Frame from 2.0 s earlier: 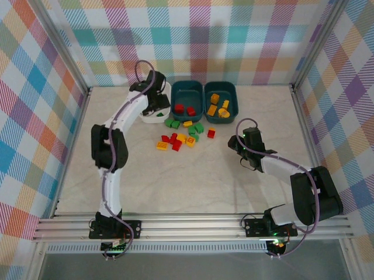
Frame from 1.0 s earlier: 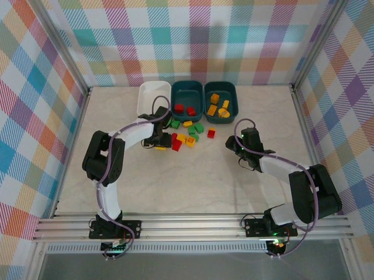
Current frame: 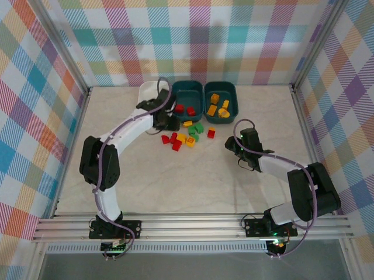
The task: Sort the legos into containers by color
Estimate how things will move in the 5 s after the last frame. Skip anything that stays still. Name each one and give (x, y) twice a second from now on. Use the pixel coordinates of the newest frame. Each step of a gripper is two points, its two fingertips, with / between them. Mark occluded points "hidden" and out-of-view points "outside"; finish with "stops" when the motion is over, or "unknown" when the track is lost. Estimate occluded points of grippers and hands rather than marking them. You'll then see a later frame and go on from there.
red square brick: (211, 134) (211, 134) (211, 134) (211, 134) (211, 134) hidden hidden hidden (191, 113) (185, 115) (184, 115)
robot's left gripper: (166, 127)/(175, 127) (209, 105)/(217, 105) (211, 106)/(223, 105) (204, 111)/(218, 111) (138, 139)/(153, 131) (132, 154)/(147, 144) (131, 153)/(146, 144) (120, 156)/(133, 140) (128, 155)/(140, 141) (143, 147)/(156, 136) (155, 143)/(169, 134)
robot's right gripper: (229, 143)/(240, 149) (229, 144)/(240, 151) (228, 144)/(238, 151) (227, 144)/(238, 151) (207, 136)/(220, 140) (207, 131)/(218, 134) (213, 136)/(218, 137) (201, 107)/(207, 108) (187, 104)/(196, 105) (204, 119)/(216, 120) (210, 128)/(220, 130)

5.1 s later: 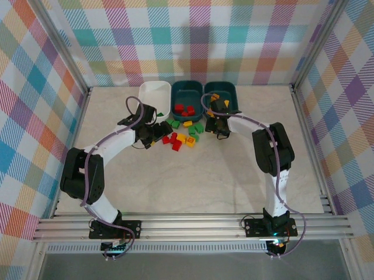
green rectangular brick: (199, 127) (198, 127) (198, 127) (198, 127) hidden hidden (199, 128) hidden hidden (202, 134) (202, 134)
green square brick: (192, 129) (192, 129) (192, 129) (192, 129) (192, 129) (192, 130) (192, 132) (193, 134) (193, 136) stops
robot's left gripper: (156, 142)/(170, 133) (156, 142)/(171, 133) (159, 137)/(174, 130) (174, 134)/(188, 130) (187, 129)/(200, 128) (188, 131)/(202, 130) (192, 126)/(204, 124) (196, 127)/(205, 126) (200, 133)/(206, 133) (199, 130)/(211, 131) (199, 130)/(209, 131)
robot's right gripper: (209, 128)/(220, 130) (207, 127)/(216, 129) (212, 126)/(218, 127) (216, 102)/(227, 105) (223, 122)/(236, 126) (227, 138)/(240, 142) (228, 136)/(241, 141) (228, 136)/(242, 141) (234, 135)/(247, 142) stops

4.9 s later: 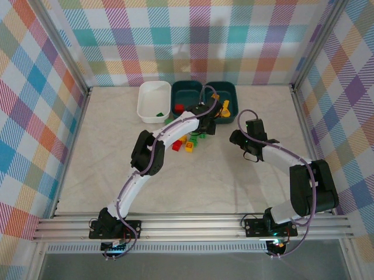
green rectangular brick: (202, 134) (203, 135) (204, 136) (205, 136) (207, 138) (200, 127) (190, 113) (152, 103) (158, 109) stops
robot's left gripper: (199, 129)/(210, 130) (200, 133)/(209, 134) (203, 135)/(209, 136) (204, 135)/(210, 136) (206, 137)/(212, 138) (207, 134)/(213, 135) (185, 109)/(191, 109) (149, 104)/(154, 101) (149, 103)/(160, 97) (124, 142)/(136, 130) (123, 153)/(135, 140)
robot's right gripper: (235, 137)/(247, 144) (235, 137)/(247, 144) (236, 136)/(247, 143) (236, 137)/(248, 143) (236, 136)/(248, 143) (236, 136)/(248, 143) (234, 137)/(246, 143) (233, 137)/(245, 143) (207, 133)/(220, 136) (162, 139)/(175, 135) (157, 136)/(167, 131)

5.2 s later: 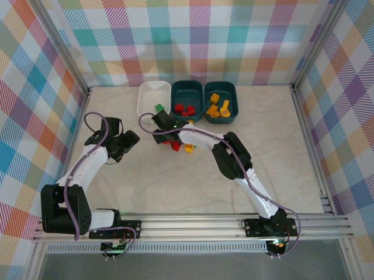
small red brick: (166, 140) hidden hidden hidden hidden (190, 108) stops
red rectangular brick: (173, 138) (172, 147) stops
red sloped brick: (176, 145) (180, 152) stops
robot's left gripper: (123, 153)/(135, 141) (124, 152)/(136, 140) (124, 152)/(136, 140) (126, 152)/(137, 140) (139, 149)/(152, 139) (149, 150)/(163, 142) (160, 150)/(174, 143) (166, 149)/(180, 145) (167, 148)/(178, 145) stops
robot's right gripper: (158, 136)/(167, 131) (159, 145)/(167, 140) (158, 142)/(164, 138) (158, 136)/(164, 134) (205, 103)/(212, 104) (191, 99)/(199, 100) (191, 100)/(203, 101) (206, 125)/(219, 126) (210, 126)/(223, 127) (211, 128)/(224, 129) (213, 128)/(226, 129)

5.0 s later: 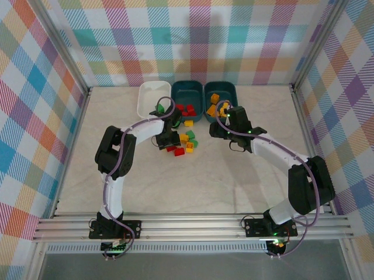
red rectangular brick: (171, 148) (177, 115) (189, 109) (194, 109) stops
red sloped brick: (179, 152) (179, 152) (179, 152) (179, 152) (179, 152) (179, 152) (181, 152) hidden hidden (183, 111) (179, 109)
robot's left gripper: (167, 148)/(176, 146) (173, 110)/(182, 107) (181, 107)/(192, 103) (181, 108)/(198, 104) (166, 151)/(181, 147) (169, 152)/(183, 148) (173, 156)/(187, 153) (176, 154)/(183, 153) (180, 117)/(186, 116) (181, 110)/(189, 107) (175, 99)/(193, 92)
robot's right gripper: (213, 128)/(226, 129) (221, 139)/(234, 141) (223, 140)/(236, 142) (221, 140)/(234, 143) (220, 140)/(233, 144) (221, 138)/(234, 142) (221, 138)/(234, 142) (221, 138)/(234, 142) (221, 138)/(234, 142) (219, 139)/(232, 143) (189, 145)/(203, 141)

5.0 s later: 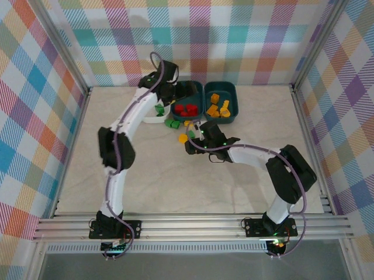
yellow rounded brick: (183, 139) (183, 139) (183, 139) hidden (183, 139) (183, 139) (183, 139) (179, 135) (197, 114) (212, 109) (213, 112)
robot's left gripper: (175, 100)/(192, 93) (152, 156)/(169, 148) (151, 149)/(168, 140) (177, 148)/(194, 143) (181, 138)/(197, 133) (176, 136)/(191, 137) (177, 137)/(187, 139) (176, 134)/(184, 135) (193, 110)/(201, 109) (208, 106)/(216, 105) (215, 104)/(221, 102)
robot's right gripper: (189, 145)/(203, 141) (190, 150)/(201, 146) (197, 137)/(202, 135) (223, 105)/(230, 107) (223, 110)/(235, 114) (233, 137)/(246, 142) (233, 136)/(246, 142) (233, 137)/(245, 142) (224, 141)/(236, 146) (223, 144)/(235, 150) (224, 143)/(235, 150)

